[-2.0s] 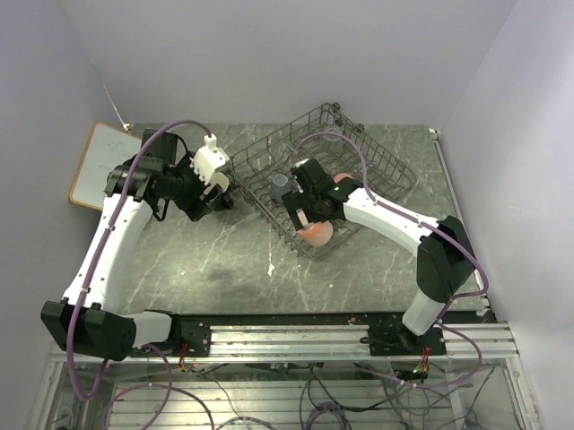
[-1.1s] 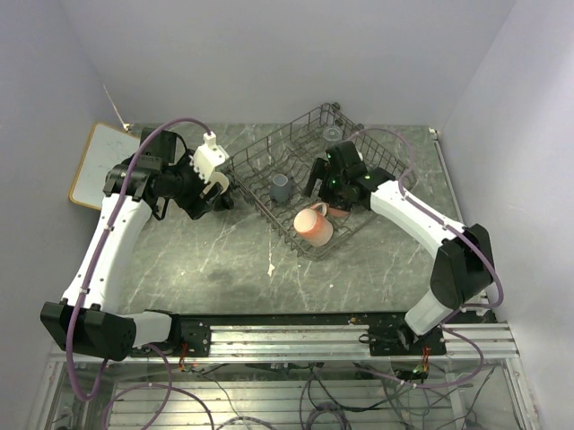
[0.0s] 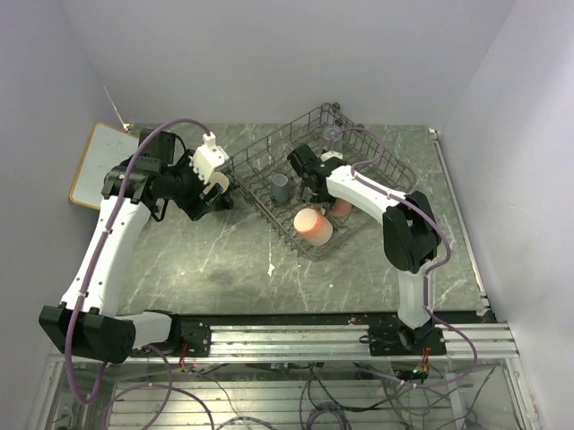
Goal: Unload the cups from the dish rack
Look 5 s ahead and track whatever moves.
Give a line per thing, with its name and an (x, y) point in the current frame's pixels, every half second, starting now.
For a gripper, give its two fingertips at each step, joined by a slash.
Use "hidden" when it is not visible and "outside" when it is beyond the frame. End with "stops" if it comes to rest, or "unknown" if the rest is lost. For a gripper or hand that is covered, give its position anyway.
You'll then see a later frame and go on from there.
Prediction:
pink and cream mug: (314, 226) (313, 223) (313, 206) (298, 191) (278, 179) (275, 172) (276, 171) (276, 188) (267, 197) (255, 198) (249, 199)
robot's left gripper: (197, 187)/(213, 208) (197, 185)/(213, 207) (196, 182)/(213, 204) (218, 179)/(237, 198) (243, 170)/(251, 174) (247, 168)/(246, 171) (230, 158)/(239, 176) (236, 188)/(236, 213) (244, 192)/(239, 222) (248, 204)/(245, 217) (246, 218)/(246, 219)
robot's right gripper: (309, 201)/(325, 207) (313, 202)/(316, 203) (309, 186)/(312, 186) (296, 159)/(298, 160) (277, 141)/(278, 142) (272, 139)/(271, 140) (270, 141)/(270, 142) (267, 163)/(267, 164) (257, 173)/(257, 173) (246, 174)/(245, 175) (246, 172)/(240, 175)

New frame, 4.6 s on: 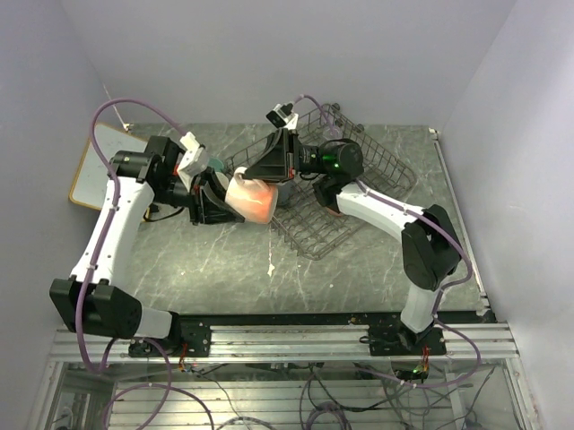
pink and cream mug: (251, 198) (248, 200) (231, 209) (207, 222) (190, 226) (178, 223) stops
small blue-gray mug: (282, 188) (282, 188) (282, 188) (282, 188) (282, 188) (282, 188) (282, 188) (282, 188) (282, 188) (282, 186) (285, 174)
robot's left gripper: (247, 212)/(246, 217) (246, 220)/(245, 221) (220, 210)/(221, 211) (205, 233)/(206, 234) (194, 236)/(195, 237) (181, 234)/(183, 236) (174, 206)/(190, 223) (183, 197)/(202, 218) (184, 192)/(205, 211) (185, 185)/(207, 204) (200, 190)/(216, 215)
robot's right gripper: (243, 174)/(242, 175) (258, 165)/(247, 175) (302, 149)/(314, 160) (319, 161)/(343, 171) (325, 165)/(352, 175) (313, 170)/(341, 176) (277, 178)/(307, 175) (270, 189)/(297, 185) (271, 191)/(291, 189) (275, 189)/(292, 187) (279, 169)/(297, 172)

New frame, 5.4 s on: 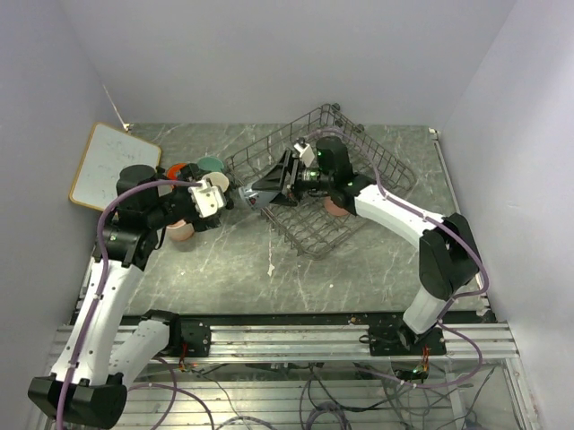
small blue-gray mug: (258, 195) (243, 198) (232, 198) (226, 198) (211, 224) (211, 238) (211, 235) stops
robot's left gripper: (210, 173)/(224, 206) (210, 167)/(224, 198) (220, 179)/(224, 189) (219, 185)/(220, 188) (207, 220)/(208, 222) (208, 235)/(209, 237) (208, 232)/(209, 233) (206, 213)/(214, 228) (208, 182)/(224, 209) (214, 193)/(229, 219) (213, 193)/(229, 219)
robot's right gripper: (254, 188)/(262, 198) (244, 188)/(244, 199) (227, 193)/(225, 205) (232, 185)/(231, 203) (293, 161)/(306, 179) (315, 168)/(335, 184) (321, 172)/(342, 187) (325, 175)/(348, 190) (336, 177)/(366, 186) (332, 177)/(362, 179) (333, 186)/(354, 187)

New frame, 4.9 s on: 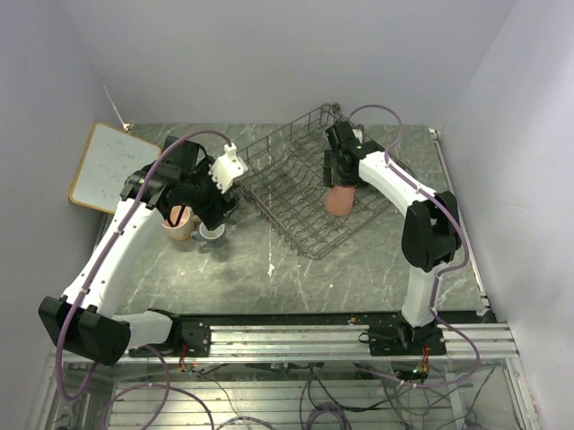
tall salmon tumbler: (339, 194) (339, 191) (318, 164) (282, 189) (264, 192) (255, 200) (252, 211) (248, 237) (245, 229) (244, 224) (244, 222)
robot's left gripper: (213, 192)/(229, 219) (212, 194)/(229, 220) (220, 189)/(235, 218) (228, 181)/(238, 217) (227, 174)/(237, 208) (233, 182)/(234, 184) (239, 200)/(239, 201) (240, 225)/(241, 226) (239, 216)/(239, 217) (239, 186)/(247, 212) (235, 160)/(250, 190)
robot's right gripper: (332, 186)/(356, 187) (334, 180)/(354, 181) (320, 150)/(339, 155) (287, 178)/(292, 188) (277, 178)/(275, 188) (266, 182)/(262, 193) (318, 147)/(331, 167) (337, 161)/(360, 176) (339, 165)/(363, 180) (343, 164)/(369, 178) (337, 136)/(364, 146)

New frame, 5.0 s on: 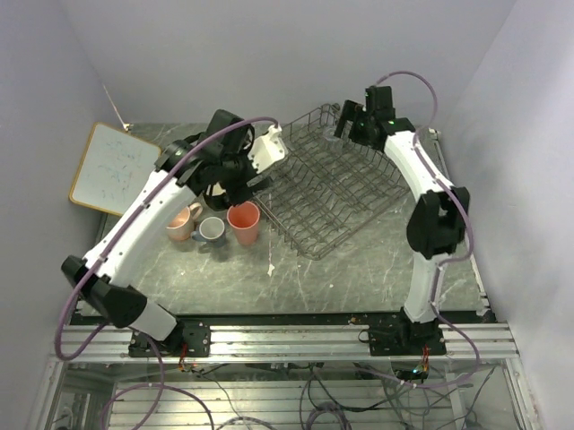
clear glass: (332, 139) (332, 139) hidden hidden (330, 142) (321, 173) (295, 203) (277, 218) (268, 217) (262, 232) (258, 257)
robot's left gripper: (233, 162)/(248, 193) (230, 183)/(247, 212) (231, 185)/(247, 214) (233, 187)/(248, 217) (234, 190)/(251, 220) (245, 188)/(258, 222) (245, 178)/(255, 215) (246, 184)/(256, 220) (255, 197)/(256, 198) (257, 213)/(257, 214) (253, 245)/(253, 246)
robot's right gripper: (335, 134)/(361, 143) (318, 137)/(345, 139) (321, 142)/(347, 141) (323, 138)/(342, 137) (321, 138)/(342, 136) (319, 145)/(340, 149) (288, 197)/(295, 208) (275, 200)/(274, 213) (264, 199)/(261, 215) (302, 177)/(314, 196) (341, 187)/(364, 205)

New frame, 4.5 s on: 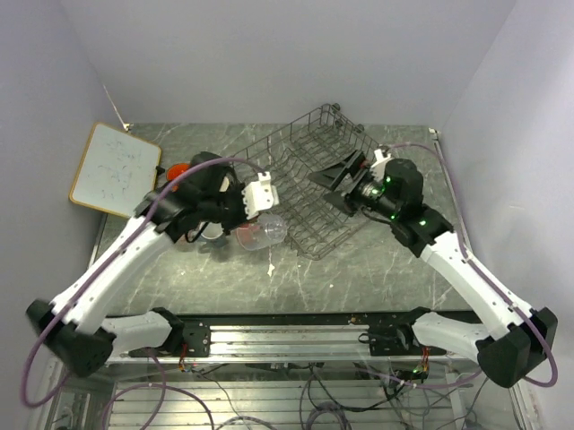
small blue-gray mug: (211, 233) (211, 233) hidden hidden (211, 233) (210, 234) (210, 235) (208, 236) (203, 237) (205, 245) (205, 245)
clear glass: (262, 232) (258, 257) (258, 267) stops
robot's left gripper: (257, 218)/(257, 219) (254, 247)/(254, 248) (256, 256)/(256, 259) (259, 238)/(261, 266) (214, 192)/(231, 221) (168, 197)/(197, 211) (176, 222)/(205, 230) (172, 232)/(202, 237) (168, 233)/(198, 235) stops
robot's right gripper: (309, 176)/(323, 195) (342, 188)/(365, 205) (348, 192)/(372, 209) (351, 195)/(376, 211) (374, 196)/(403, 210) (388, 215)/(420, 226) (400, 225)/(432, 236) (395, 235)/(427, 245) (394, 231)/(426, 240) stops

